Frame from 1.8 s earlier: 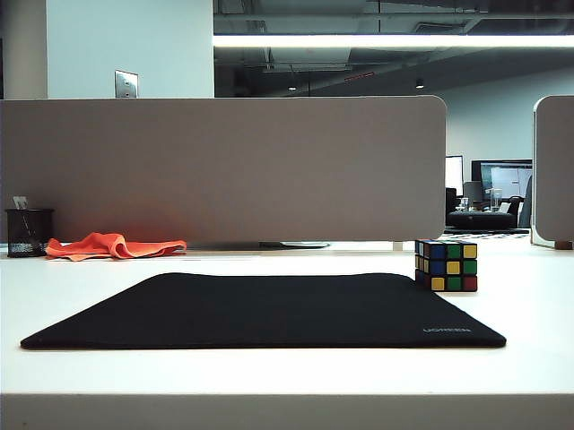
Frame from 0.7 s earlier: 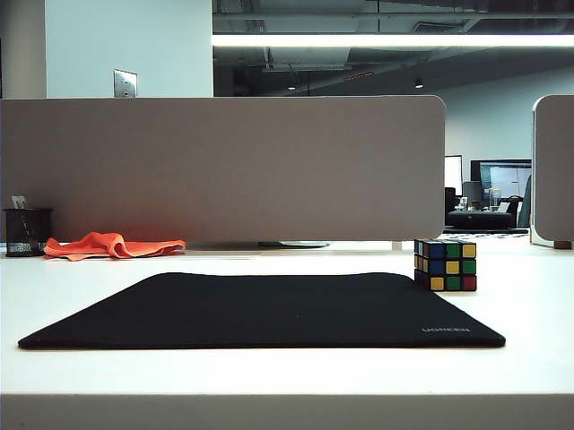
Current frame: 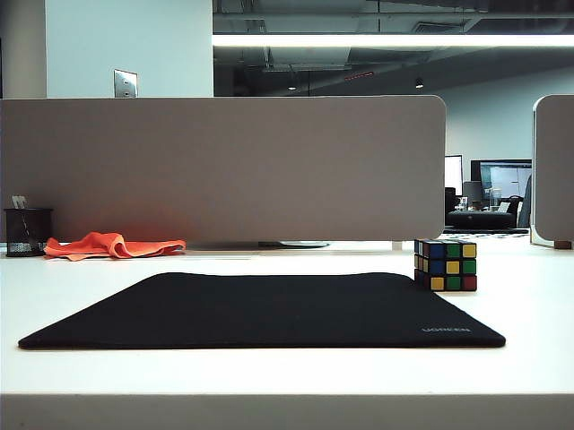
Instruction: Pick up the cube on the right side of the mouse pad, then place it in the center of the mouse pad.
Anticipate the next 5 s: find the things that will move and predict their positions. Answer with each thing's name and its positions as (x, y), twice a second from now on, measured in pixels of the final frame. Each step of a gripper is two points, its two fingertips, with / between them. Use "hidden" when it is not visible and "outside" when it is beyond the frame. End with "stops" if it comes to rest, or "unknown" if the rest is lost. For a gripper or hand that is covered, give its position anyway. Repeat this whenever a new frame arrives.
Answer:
Rubik's cube: (446, 265) (446, 265) (446, 265) (446, 265) (446, 265) (446, 265) (446, 265) (446, 265) (446, 265) (446, 265) (448, 241)
left gripper: outside outside outside (42, 30)/(18, 44) (57, 38)/(24, 57) (65, 39)/(26, 64) (66, 38)/(25, 66) (66, 40)/(25, 68) (65, 42)/(24, 70) (64, 44)/(23, 72) (64, 47)/(23, 75)
right gripper: outside outside outside (507, 81)/(535, 84) (471, 91)/(528, 96) (442, 148)/(508, 154) (429, 213)/(494, 217) (417, 240)/(482, 242) (415, 253)/(472, 254) (421, 254)/(468, 253) (424, 232)/(469, 231)

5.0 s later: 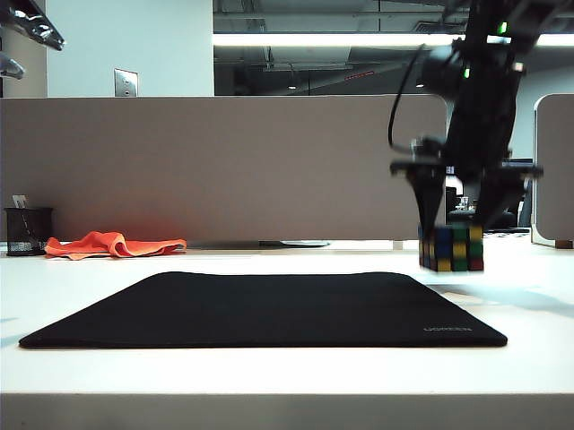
Rubik's cube: (451, 248) (400, 113) (346, 89) (290, 212) (270, 249) (259, 268) stops
left gripper: (64, 47)/(22, 75) (67, 47)/(28, 75) (68, 50)/(29, 78) (66, 56)/(25, 85) (62, 61)/(20, 87) (57, 64)/(17, 88) (52, 65)/(20, 84) (33, 57)/(27, 60) outside outside outside
right gripper: (427, 240)/(472, 238) (375, 98)/(423, 102) (321, 71)/(370, 79) (266, 198)/(314, 203) (252, 214)/(305, 219) (256, 198)/(304, 203) (301, 134)/(305, 134) outside outside outside outside

